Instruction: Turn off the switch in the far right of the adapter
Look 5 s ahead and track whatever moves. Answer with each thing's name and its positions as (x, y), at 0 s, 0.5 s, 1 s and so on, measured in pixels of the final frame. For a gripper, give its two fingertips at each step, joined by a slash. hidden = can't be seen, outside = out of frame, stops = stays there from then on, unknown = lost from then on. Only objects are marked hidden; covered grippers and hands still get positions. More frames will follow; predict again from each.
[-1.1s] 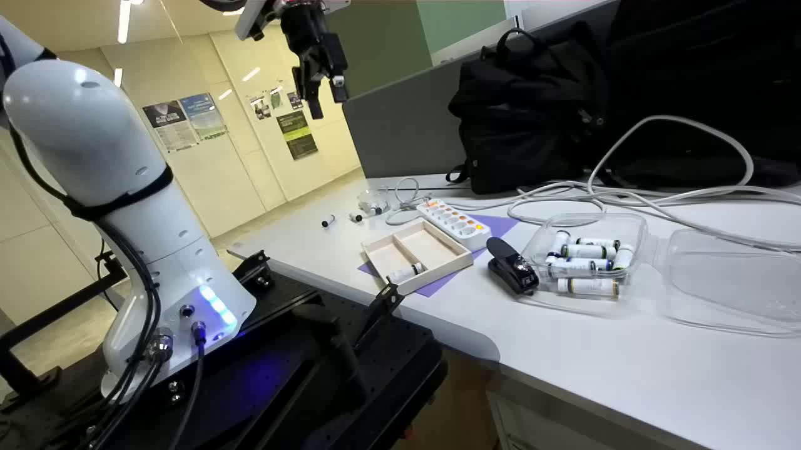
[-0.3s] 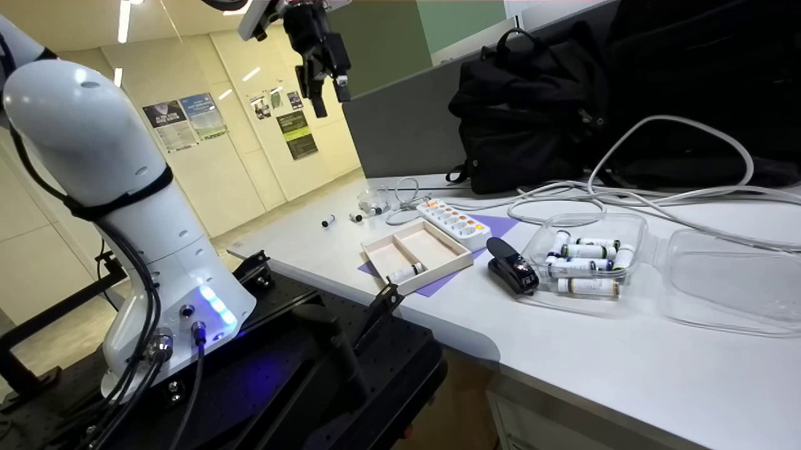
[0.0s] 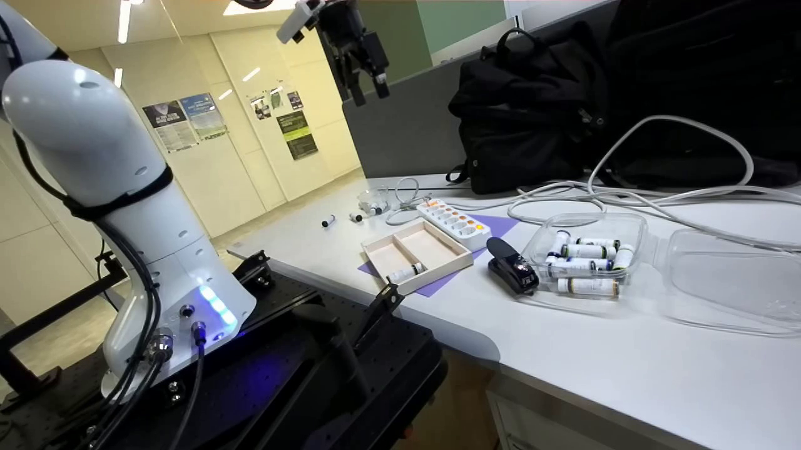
black robot gripper: (360, 105)/(383, 96) (422, 110)/(447, 99) (444, 111)/(469, 99) (451, 135)/(466, 127) (463, 159)/(469, 156) (464, 169)/(469, 168) (465, 181)/(470, 180) (468, 199)/(471, 199) (475, 213)/(478, 213) (477, 219)/(481, 219) (478, 222)/(482, 222)

